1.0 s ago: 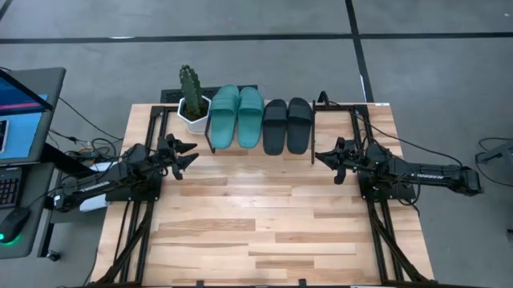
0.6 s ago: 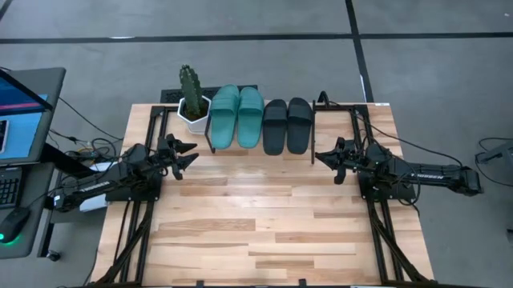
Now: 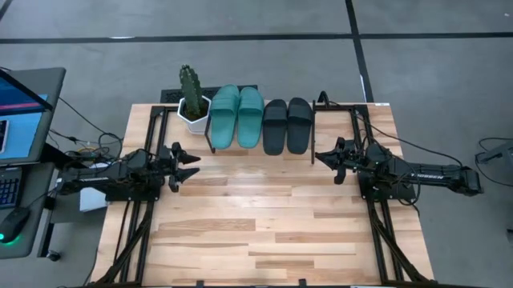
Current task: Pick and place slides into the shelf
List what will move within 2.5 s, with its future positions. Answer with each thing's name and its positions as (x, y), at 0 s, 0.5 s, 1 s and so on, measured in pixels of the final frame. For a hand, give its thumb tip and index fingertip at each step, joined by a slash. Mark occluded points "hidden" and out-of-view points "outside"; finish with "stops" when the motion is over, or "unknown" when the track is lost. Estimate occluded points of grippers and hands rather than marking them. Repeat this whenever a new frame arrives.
human hand: outside (4, 222)/(14, 227) (8, 217)/(21, 213) (10, 218)/(22, 214) stops

